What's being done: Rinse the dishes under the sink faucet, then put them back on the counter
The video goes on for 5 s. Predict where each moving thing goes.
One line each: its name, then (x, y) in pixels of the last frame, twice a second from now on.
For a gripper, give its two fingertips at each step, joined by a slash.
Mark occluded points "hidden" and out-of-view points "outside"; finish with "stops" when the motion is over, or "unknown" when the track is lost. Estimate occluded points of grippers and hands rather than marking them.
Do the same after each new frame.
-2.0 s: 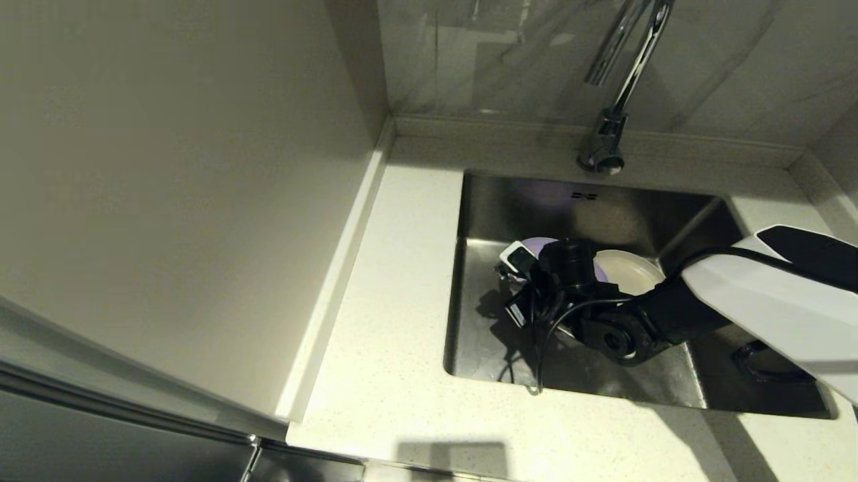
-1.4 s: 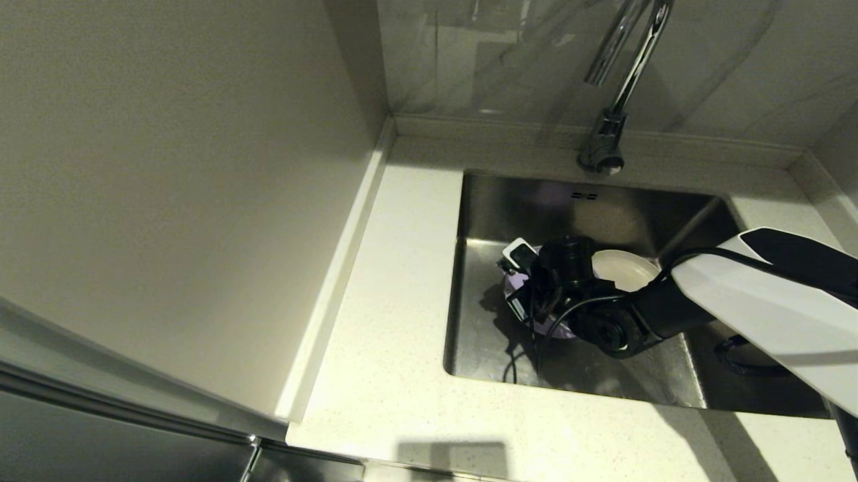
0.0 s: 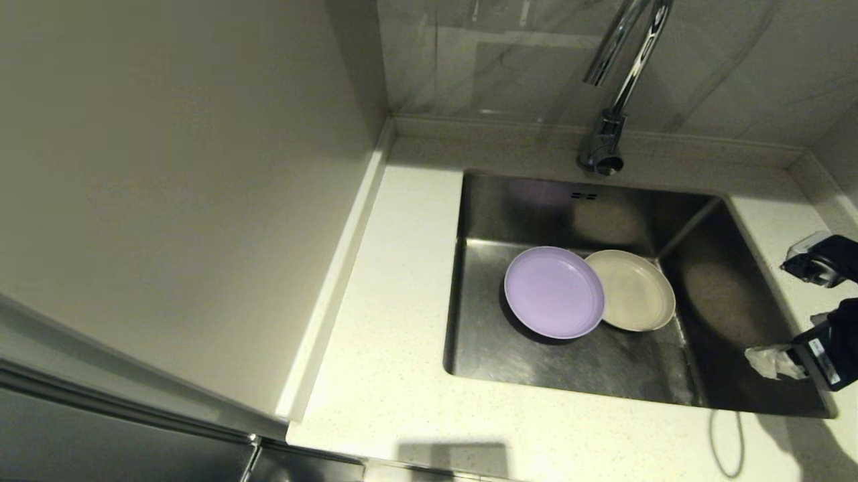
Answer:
robot's right gripper: (750, 356)/(813, 326) (826, 393)/(833, 390) (829, 313)/(832, 313) (740, 128)/(742, 129) (683, 90)/(684, 91) (644, 113)/(645, 113) (646, 93)/(647, 94) (626, 108)/(626, 109) (619, 123)/(620, 123) (624, 124)/(624, 125) (641, 98)/(642, 99)

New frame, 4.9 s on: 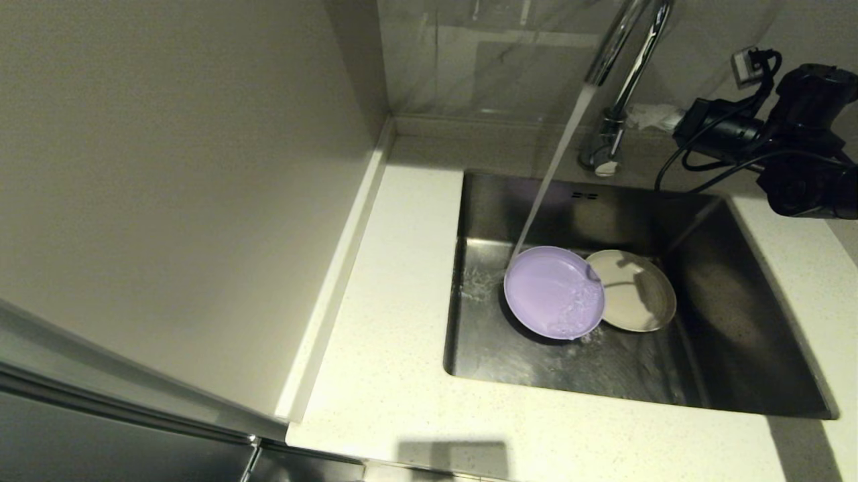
purple plate: (555, 292) (556, 308) (557, 324) (558, 337) stops
robot's right gripper: (631, 112)/(632, 112) (661, 96)/(661, 97) (679, 89)/(680, 89) (704, 154)/(705, 155) (751, 261)/(752, 261) (786, 328)/(788, 328) (809, 344)/(810, 344) (845, 474)/(846, 474) outside outside outside

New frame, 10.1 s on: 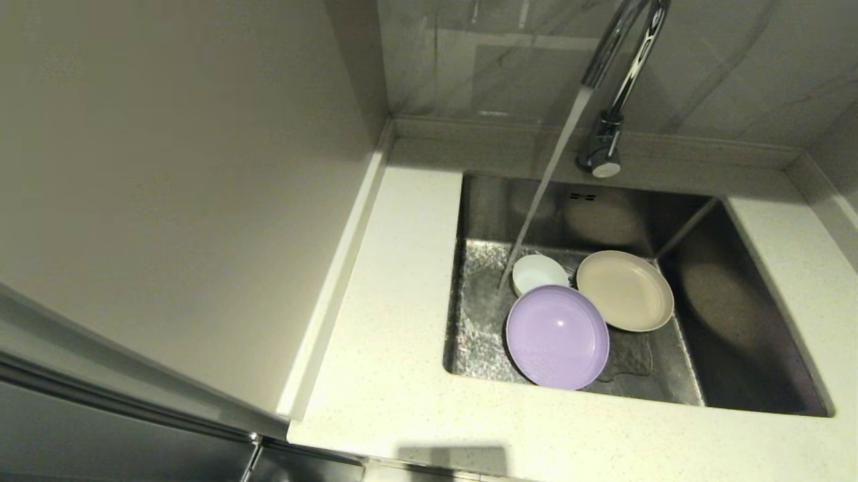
robot's right gripper: outside outside outside outside outside outside outside outside outside (722, 200)/(723, 201) (658, 192)/(659, 192)

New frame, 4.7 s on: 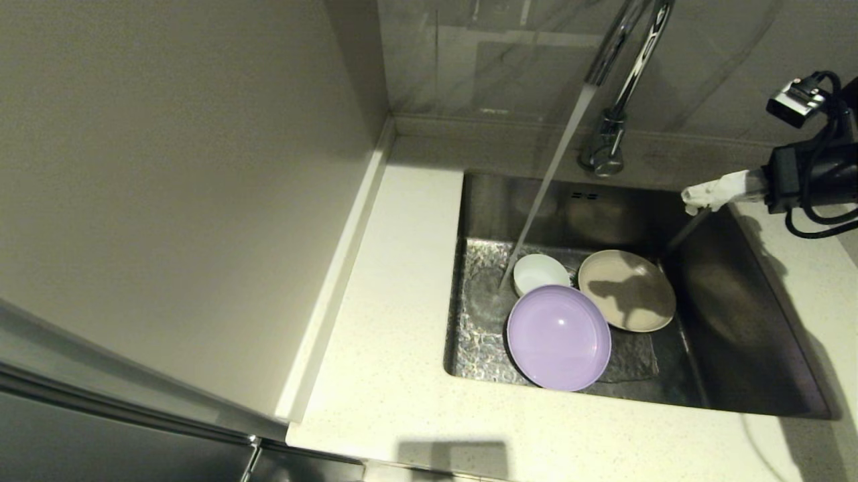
robot's right gripper: (684, 202)/(684, 202) (633, 176)/(633, 177) (602, 152)/(602, 152) (598, 148)/(599, 148) (599, 141)/(599, 142) (598, 132)/(599, 132) (597, 133)/(598, 133) (600, 129)/(601, 128) (600, 131)/(600, 131) (605, 123)/(605, 123) (626, 153)/(626, 153)

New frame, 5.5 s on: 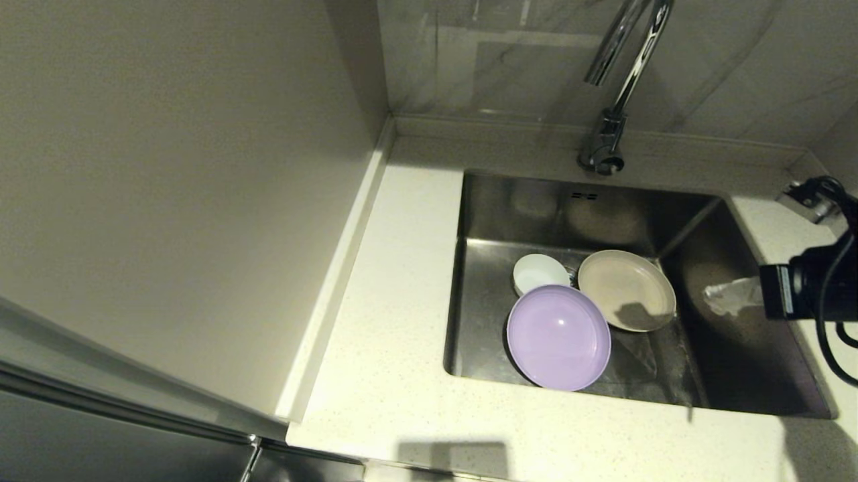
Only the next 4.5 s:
robot's right gripper: (709, 294)/(710, 294) (806, 364)/(808, 364) (856, 440)/outside outside outside (848, 292)/(850, 290) (692, 261)/(704, 249) (622, 280)/(641, 252) (612, 314)/(632, 281) (599, 323)/(619, 290)

